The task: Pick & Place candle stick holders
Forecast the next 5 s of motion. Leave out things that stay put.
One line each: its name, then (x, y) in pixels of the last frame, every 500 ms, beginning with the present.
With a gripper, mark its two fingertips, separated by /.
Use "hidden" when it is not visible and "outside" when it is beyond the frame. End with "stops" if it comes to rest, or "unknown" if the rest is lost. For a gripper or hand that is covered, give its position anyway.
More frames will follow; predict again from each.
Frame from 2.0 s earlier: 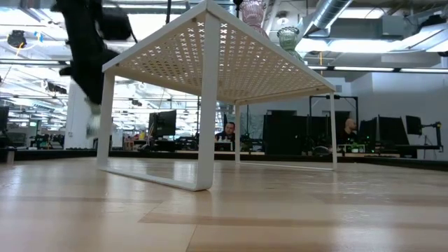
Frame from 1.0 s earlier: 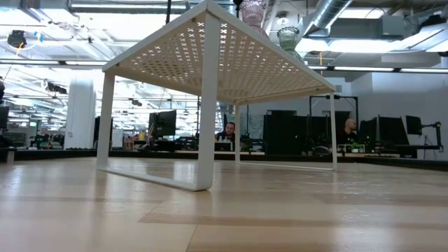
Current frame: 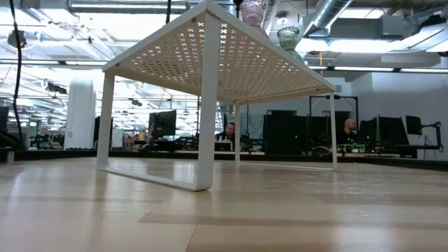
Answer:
green ribbed glass candle holder: hidden hidden hidden (223, 2) (215, 5) (210, 8) (208, 10) (208, 11) (205, 11) (194, 16) (195, 18)

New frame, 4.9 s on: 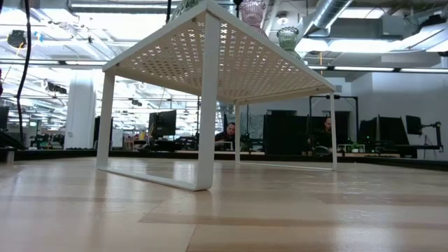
robot's left gripper: outside outside outside outside outside outside (115, 18)/(115, 18) (111, 59)/(111, 59) (110, 78)/(110, 78) stops
robot's right gripper: outside outside outside outside outside outside (348, 9)/(348, 9) (346, 34)/(346, 35) (350, 62)/(350, 62) (349, 66)/(349, 66) (349, 67)/(349, 67)

